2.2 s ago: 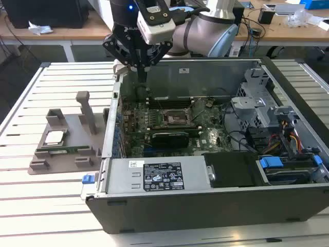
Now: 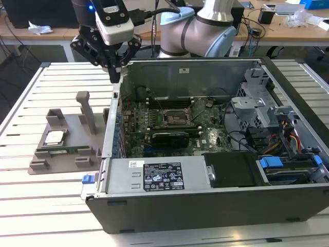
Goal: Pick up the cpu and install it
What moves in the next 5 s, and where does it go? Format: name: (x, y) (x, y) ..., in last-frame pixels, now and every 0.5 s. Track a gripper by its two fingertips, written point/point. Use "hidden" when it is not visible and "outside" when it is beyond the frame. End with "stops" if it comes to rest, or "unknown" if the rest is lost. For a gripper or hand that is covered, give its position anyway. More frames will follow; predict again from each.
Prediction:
gripper: (116, 81)/(116, 81) (112, 81)/(111, 81) (106, 81)/(106, 81) (101, 81)/(100, 81) (97, 81)/(97, 81) (92, 81)/(92, 81) (86, 82)/(85, 82) (78, 82)/(78, 82) (73, 82)/(73, 82) (68, 82)/(68, 82) (64, 82)/(63, 82)

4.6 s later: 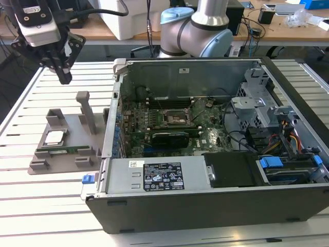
gripper: (67, 82)/(67, 82) (62, 82)/(62, 82) (56, 82)/(55, 82) (50, 82)/(49, 82) (43, 82)/(42, 82) (38, 83)/(38, 83) (33, 83)/(33, 83) (26, 83)/(25, 83) (23, 83)/(23, 83) stops

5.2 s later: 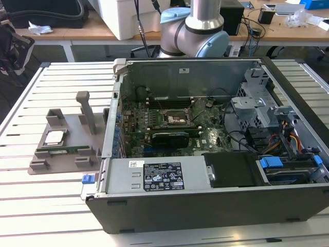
gripper: (23, 83)/(22, 83) (26, 83)/(19, 83) (34, 82)/(10, 82) (35, 82)/(8, 82) (38, 88)/(11, 88) (40, 93)/(14, 92) (41, 95)/(16, 94) (42, 97)/(17, 96) (43, 98)/(18, 98) (44, 100)/(19, 99) (44, 101)/(19, 101)

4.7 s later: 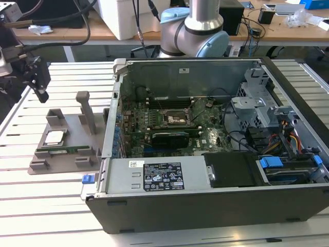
gripper: (44, 100)/(19, 100) (45, 102)/(20, 101) (45, 103)/(21, 103) (46, 104)/(21, 104) (47, 106)/(22, 106) (48, 108)/(24, 108) (49, 110)/(25, 110) (50, 111)/(26, 111) (50, 113)/(27, 113) (51, 114)/(27, 114) (52, 116)/(29, 116)

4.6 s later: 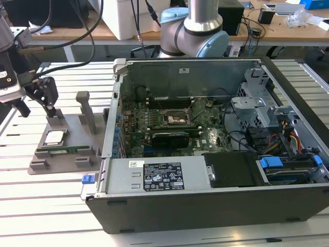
gripper: (51, 115)/(28, 114) (52, 116)/(29, 116) (53, 119)/(30, 119) (55, 122)/(32, 122) (55, 123)/(33, 123) (57, 123)/(33, 124) (59, 123)/(36, 125) (60, 125)/(37, 127) (60, 127)/(38, 130) (61, 130)/(40, 133) (63, 135)/(42, 137)

